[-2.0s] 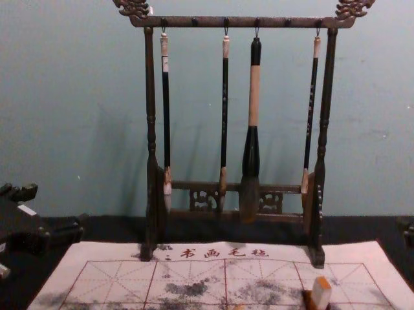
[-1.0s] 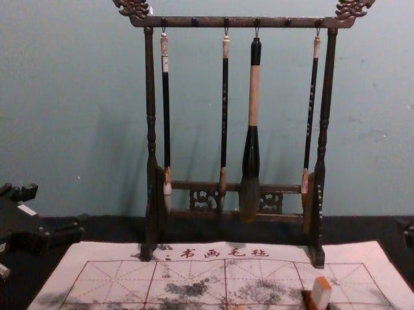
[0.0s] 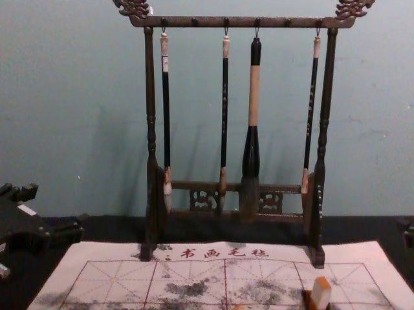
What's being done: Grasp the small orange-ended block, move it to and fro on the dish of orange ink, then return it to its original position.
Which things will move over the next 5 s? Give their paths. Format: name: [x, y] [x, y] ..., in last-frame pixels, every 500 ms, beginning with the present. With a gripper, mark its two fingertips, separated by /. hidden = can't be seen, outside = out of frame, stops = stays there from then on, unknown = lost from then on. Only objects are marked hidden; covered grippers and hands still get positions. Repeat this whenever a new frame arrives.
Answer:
small orange-ended block: [319, 297] [319, 297] [319, 297] [319, 297] [319, 297] [319, 297] [320, 297] [323, 294] [326, 299] [326, 299] [306, 278]
right gripper: [400, 226]/[413, 208] [382, 258]/[411, 234] [350, 302]/[398, 271] [324, 300]/[373, 272] [298, 298]/[349, 272] [288, 298]/[338, 273] [292, 296]/[334, 275] [303, 290]/[325, 279] [309, 289]/[322, 280] [309, 289]/[322, 280] [289, 267]/[300, 258]

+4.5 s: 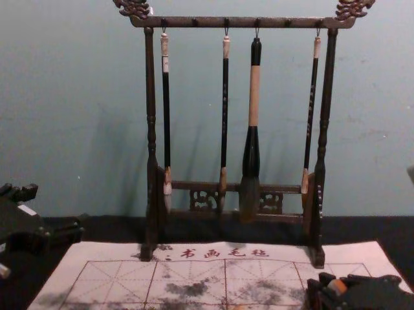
small orange-ended block: [326, 299] [306, 278] [287, 258] [267, 237] [251, 275] [239, 293] [234, 295] [233, 295] [237, 298] [249, 302] [250, 307]
right gripper: [309, 289]/[322, 280] [289, 267]/[300, 258] [269, 245]/[278, 235] [249, 223]/[256, 212] [229, 266]/[235, 252] [215, 287]/[220, 273] [209, 289]/[213, 275] [209, 290]/[213, 275] [212, 294]/[217, 279] [224, 302]/[228, 287] [223, 309]/[226, 300]

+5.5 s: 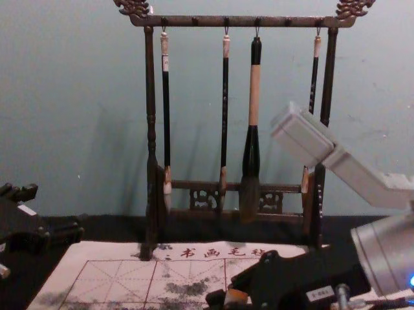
small orange-ended block: [233, 307] [220, 302] [233, 301] [246, 300] [252, 300] [253, 304] [252, 307] [242, 304] [233, 300] [242, 299] [257, 301]
right gripper: [206, 309]/[209, 298] [195, 302]/[198, 287] [209, 300]/[213, 285] [224, 298]/[228, 284] [229, 299]/[233, 284] [228, 305]/[231, 294] [225, 309]/[228, 300] [217, 305]/[220, 293] [209, 300]/[213, 286] [219, 298]/[223, 283] [233, 303]/[236, 287]

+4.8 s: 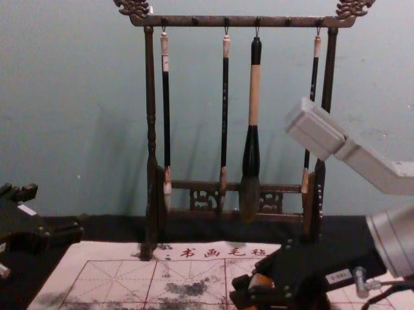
small orange-ended block: [254, 298] [261, 305] [244, 308] [230, 306] [237, 302] [248, 295] [278, 279] [307, 263] [329, 256] [336, 265] [335, 272]
right gripper: [232, 298]/[235, 282] [235, 309]/[238, 295] [215, 309]/[218, 304] [202, 309]/[206, 297] [213, 303]/[217, 289] [227, 293]/[231, 279] [258, 274]/[263, 261] [289, 255]/[295, 243] [312, 246]/[319, 236] [320, 254]/[326, 243] [321, 261]/[327, 250]

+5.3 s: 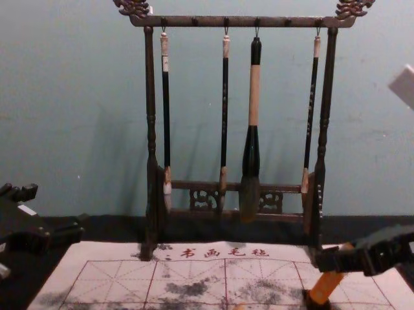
small orange-ended block: [332, 274] [330, 281] [326, 286] [326, 286] [325, 296] stops
right gripper: [317, 262]/[323, 252] [316, 269]/[323, 259] [310, 276]/[318, 265] [310, 276]/[318, 265] [300, 282]/[322, 263] [298, 248]/[329, 228] [306, 220]/[346, 198] [351, 214]/[399, 196] [358, 217]/[409, 200] stops

